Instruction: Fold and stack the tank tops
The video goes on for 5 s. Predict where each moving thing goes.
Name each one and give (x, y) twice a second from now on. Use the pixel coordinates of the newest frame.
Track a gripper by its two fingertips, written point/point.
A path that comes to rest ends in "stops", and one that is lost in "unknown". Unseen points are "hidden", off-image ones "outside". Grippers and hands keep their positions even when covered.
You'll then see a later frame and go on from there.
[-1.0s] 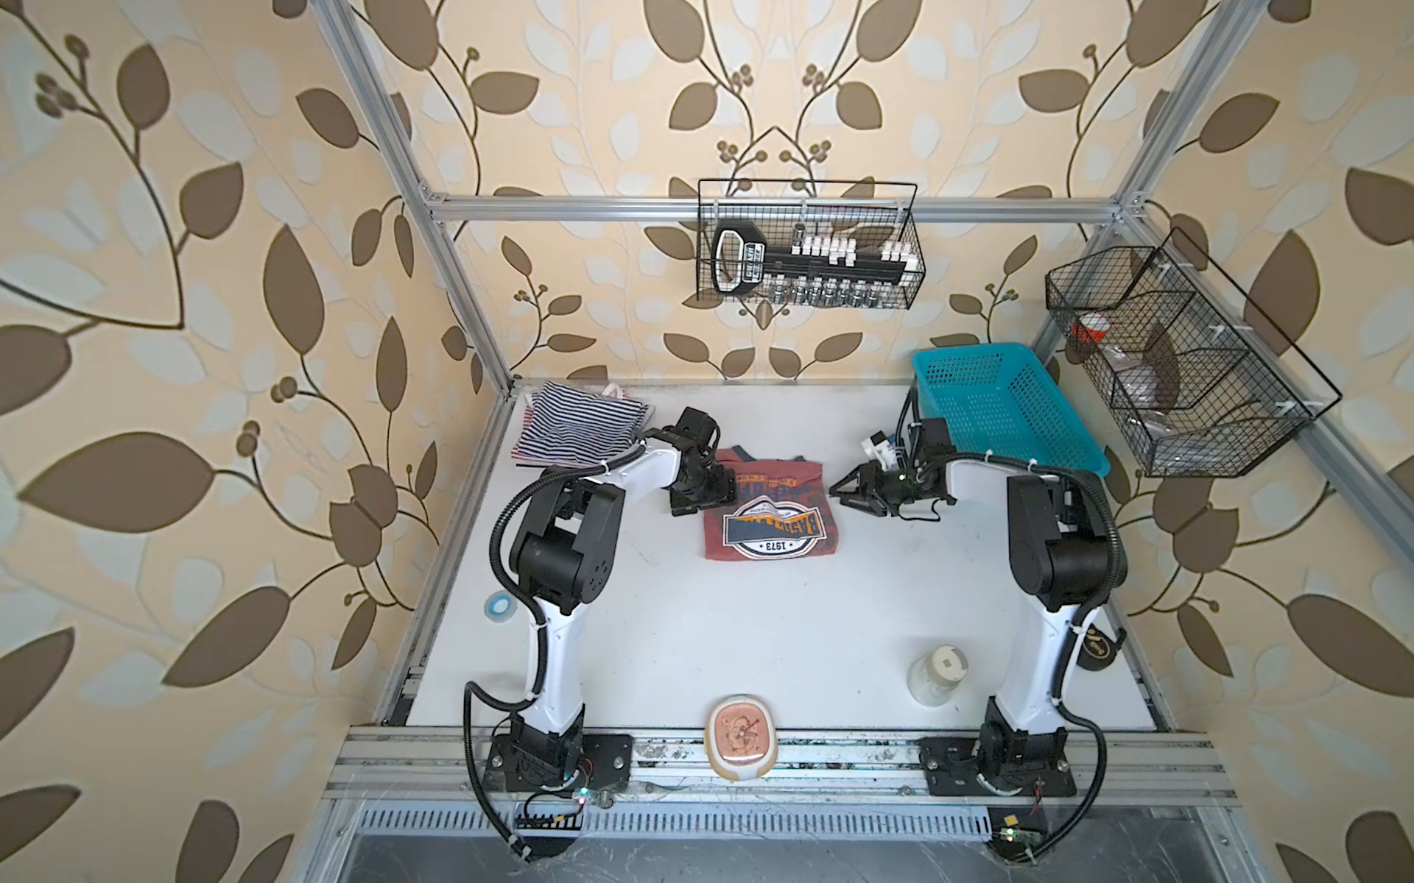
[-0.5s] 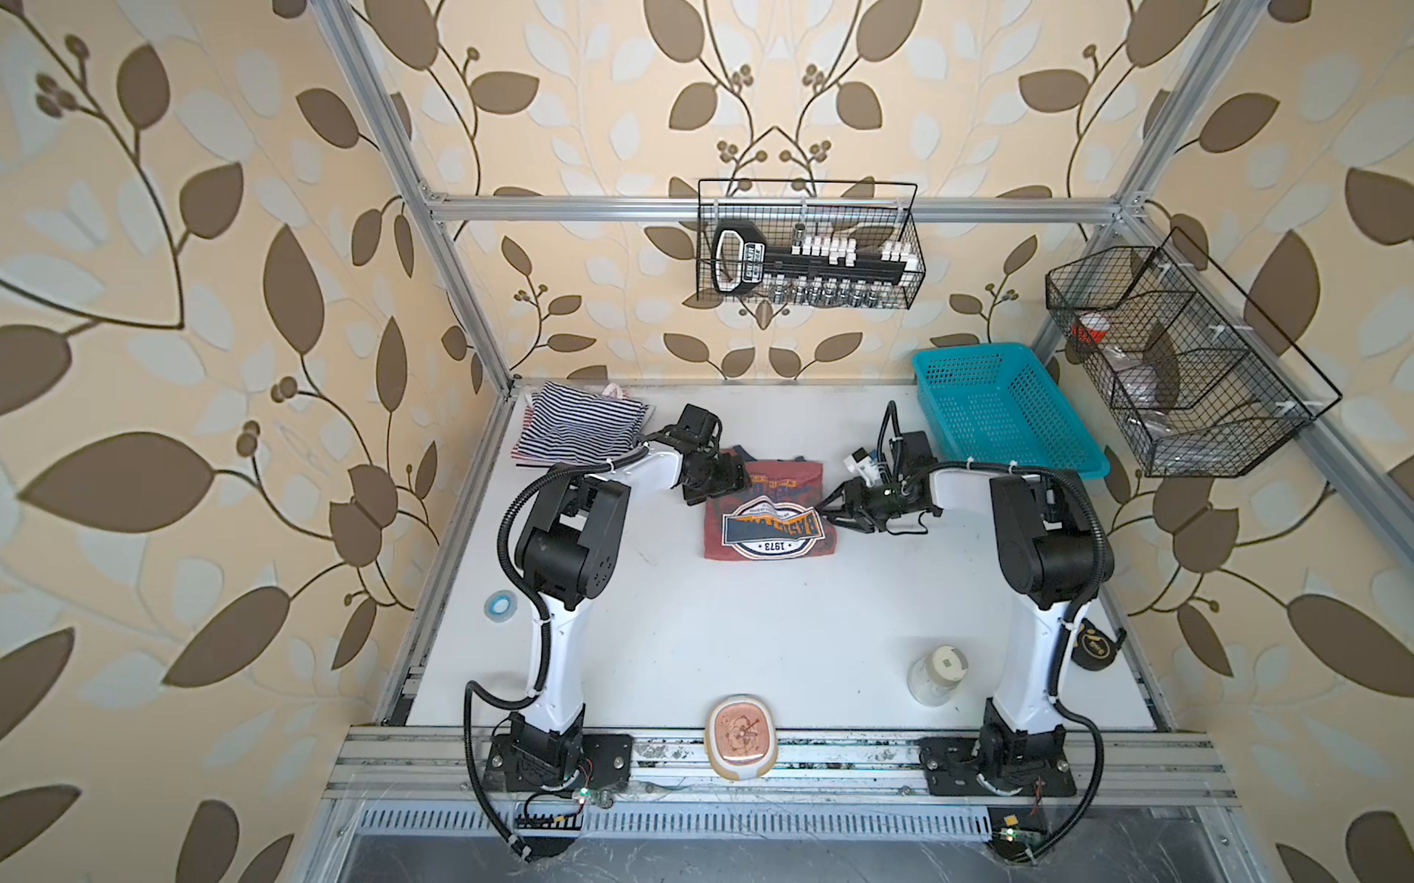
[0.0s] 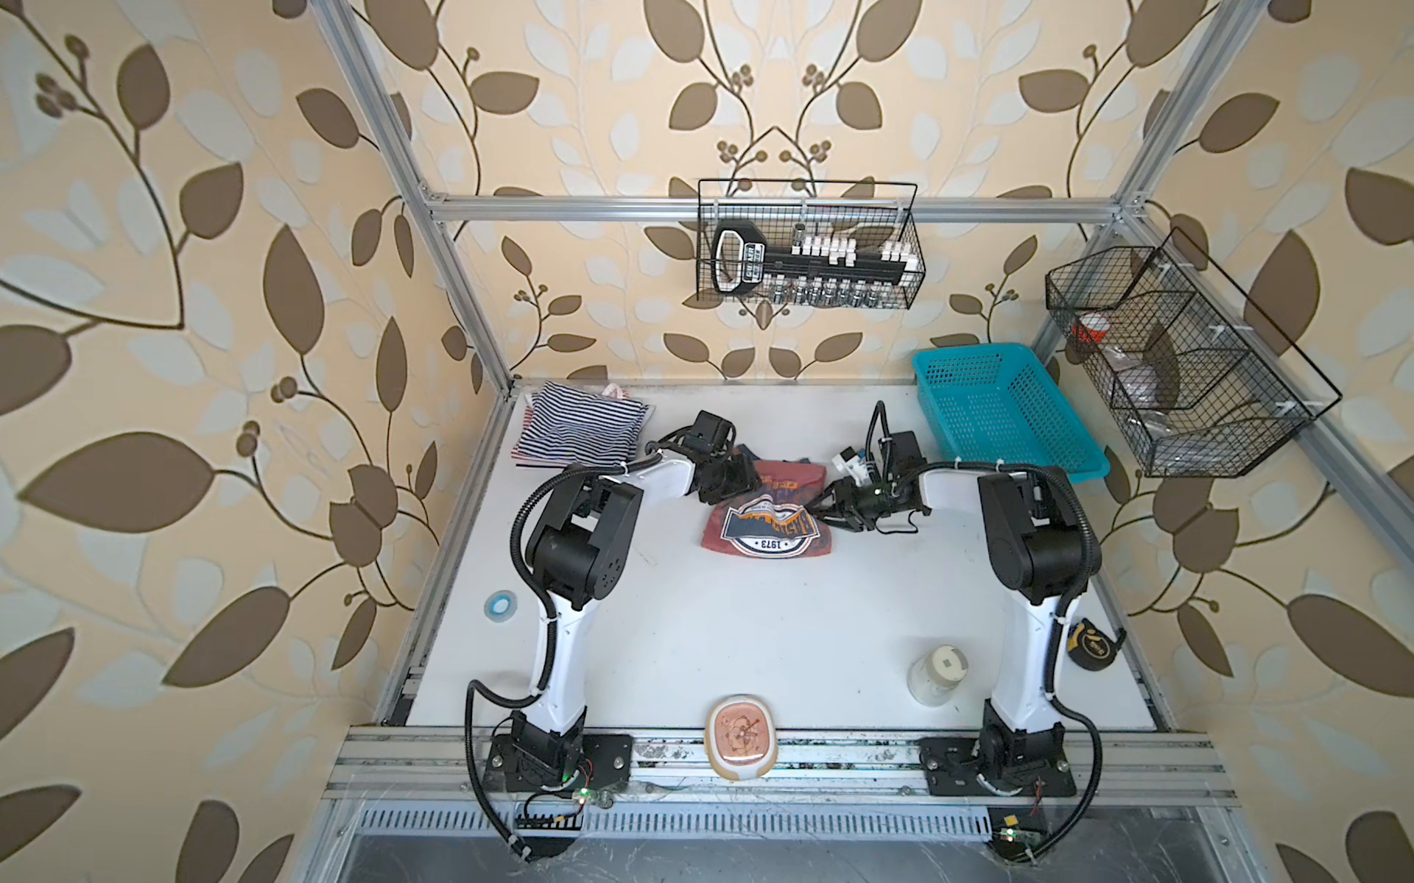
red printed tank top: (769, 508) (771, 510) (745, 494) (692, 468) (663, 455) (623, 437) (599, 430) (592, 428) (583, 426) stops
robot's left gripper: (737, 495)/(761, 487) (744, 497)/(746, 496) (725, 454)/(729, 454) (675, 429)/(678, 429) (651, 409)/(654, 409) (616, 392)/(620, 392) (573, 392)/(577, 392) (567, 401)/(571, 400) (539, 413)/(563, 407) (502, 391)/(536, 379) (551, 389)/(555, 386)
robot's right gripper: (806, 510)/(816, 519) (828, 512)/(838, 523) (864, 498)/(873, 509) (863, 515)/(873, 526) (863, 515)/(873, 525) (862, 516)/(871, 527) (859, 519)/(868, 530) (852, 530)/(863, 541) (848, 538)/(860, 549) stops

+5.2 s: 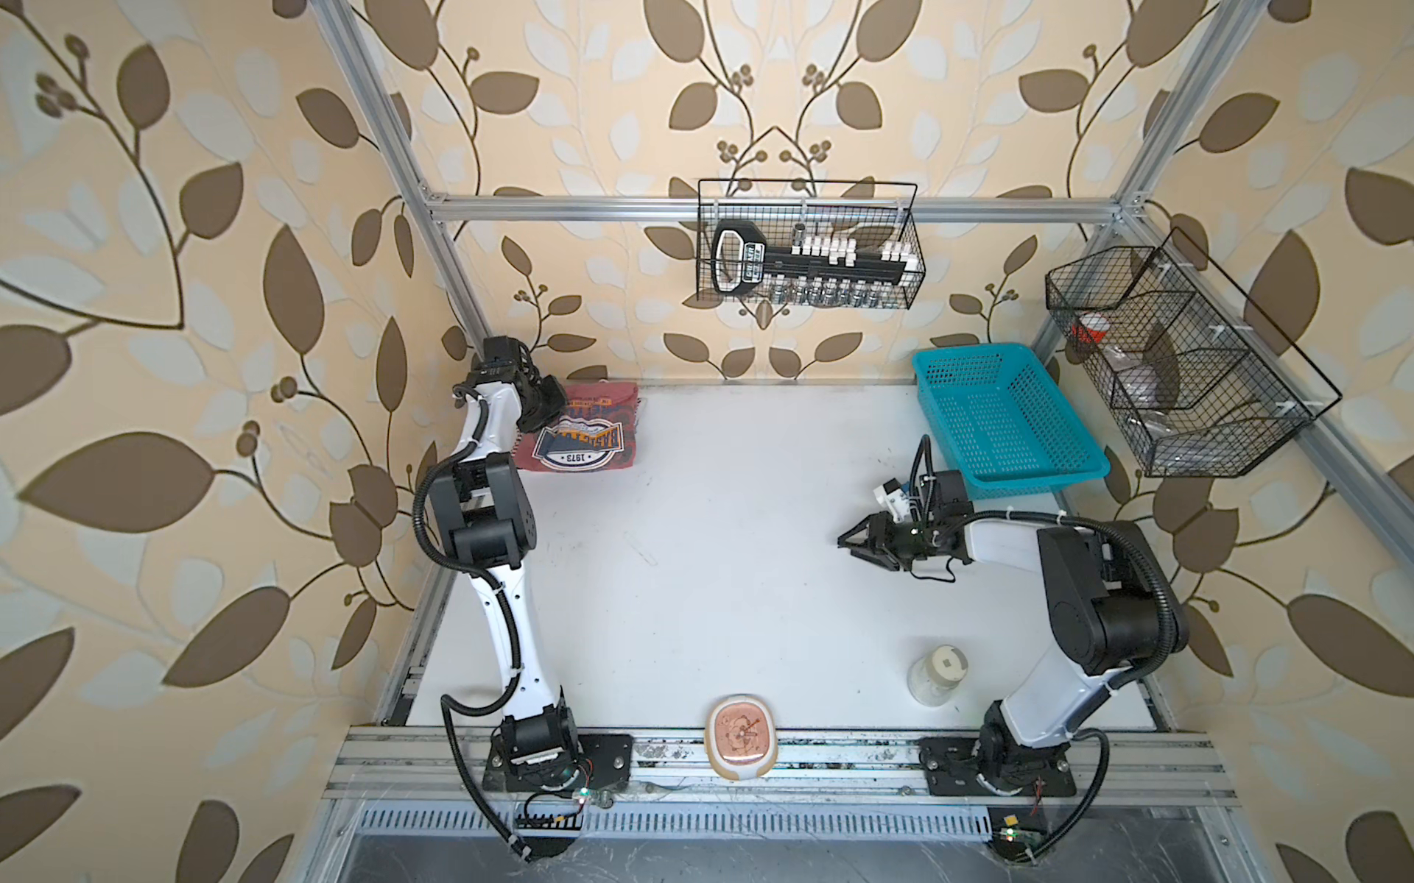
robot's left gripper: (561, 410)/(563, 408) (550, 424)/(553, 423) (539, 425)/(543, 423) (527, 408)/(532, 405) (516, 429)/(520, 426) (513, 430)/(520, 424) (489, 333)/(518, 318) (523, 504)/(579, 483) (536, 543)/(590, 527) (543, 519)/(595, 506) (552, 526)/(604, 515)
robot's right gripper: (839, 542)/(851, 552) (839, 545)/(850, 555) (838, 545)/(850, 555) (838, 546)/(849, 556) (837, 546)/(848, 557) (840, 546)/(851, 556) (935, 460)/(956, 469) (962, 503)/(1015, 517) (936, 518)/(990, 524) (919, 514)/(972, 514) (917, 513)/(970, 513)

